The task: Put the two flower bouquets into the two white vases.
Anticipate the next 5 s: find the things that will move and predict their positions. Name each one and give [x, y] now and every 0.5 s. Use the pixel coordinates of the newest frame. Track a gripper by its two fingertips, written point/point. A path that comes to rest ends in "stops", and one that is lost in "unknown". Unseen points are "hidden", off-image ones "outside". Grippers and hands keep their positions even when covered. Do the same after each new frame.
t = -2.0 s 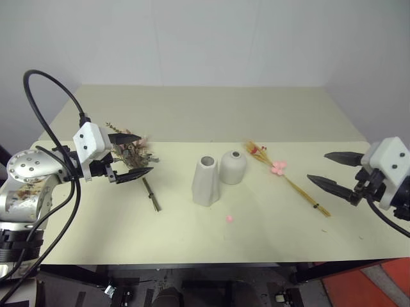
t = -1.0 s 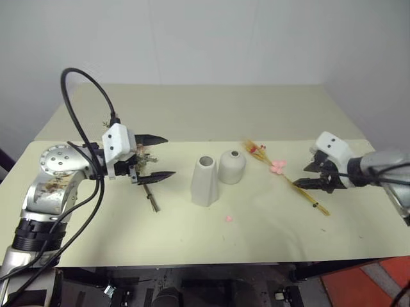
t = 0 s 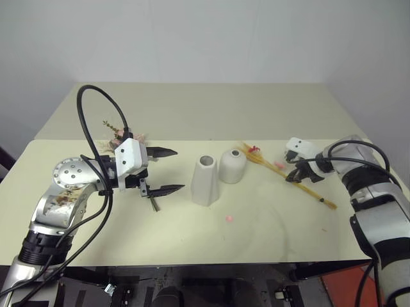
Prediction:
yellow wheat bouquet: [282, 171] [321, 44] [281, 52] [267, 54] [262, 57] [259, 61] [250, 67] [250, 74] [247, 79] [243, 91] [238, 103]
left gripper: [178, 153]/[185, 185] [167, 150]/[175, 182] [167, 144]/[174, 175] [168, 145]/[176, 177] [166, 148]/[175, 179] [167, 148]/[176, 180] [166, 148]/[175, 180] [167, 148]/[176, 179] [167, 147]/[176, 179] [155, 150]/[167, 169] [141, 153]/[156, 157]
right gripper: [288, 177]/[285, 180] [309, 68]/[307, 70] [265, 79]/[261, 81] [250, 89]/[247, 91] [247, 94]/[244, 96] [245, 100]/[243, 102] [238, 106]/[235, 108] [240, 112]/[237, 113] [238, 116]/[234, 117] [258, 127]/[247, 135] [284, 141]/[263, 157]

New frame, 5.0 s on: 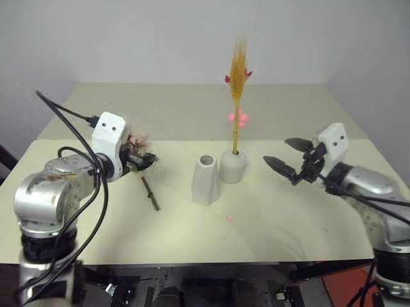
pink rose bouquet: [136, 159] [136, 159] [140, 158] [151, 152] [146, 40] [223, 40] [231, 49] [236, 58] [238, 67] [236, 70] [234, 74]
left gripper: [141, 153]/[156, 157] [140, 170]/[147, 174] [152, 170]/[158, 175] [152, 169]/[156, 171] [160, 82]/[163, 84] [223, 88]/[225, 91] [229, 98]/[231, 101] [232, 109]/[235, 112] [231, 120]/[234, 122] [229, 124]/[232, 127] [227, 128]/[231, 131]
right gripper: [284, 141]/[263, 157] [277, 140]/[260, 165] [290, 144]/[269, 169] [299, 157]/[283, 189] [325, 181]/[309, 213] [336, 185]/[315, 216] [341, 184]/[317, 216] [342, 183]/[317, 213] [343, 181]/[318, 212] stops

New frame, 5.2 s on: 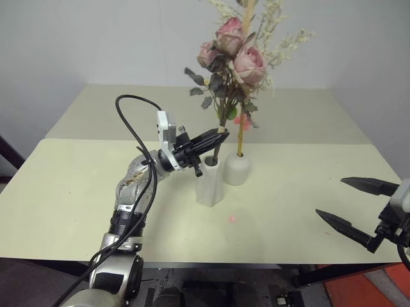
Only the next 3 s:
pink rose bouquet: [233, 75] [222, 73] [222, 77] [228, 93] [232, 115] [233, 119] [234, 119]
left gripper: [226, 129]/[230, 133] [219, 127]/[223, 130] [219, 130]/[223, 134] [215, 135]/[221, 147] [206, 139]/[214, 164] [163, 145]/[172, 175] [113, 148]/[122, 182]
right gripper: [340, 180]/[315, 210] [341, 178]/[316, 208] [342, 178]/[316, 208] [342, 179]/[316, 209] [341, 180]/[316, 210] [355, 182]/[330, 212] [377, 184]/[353, 215]

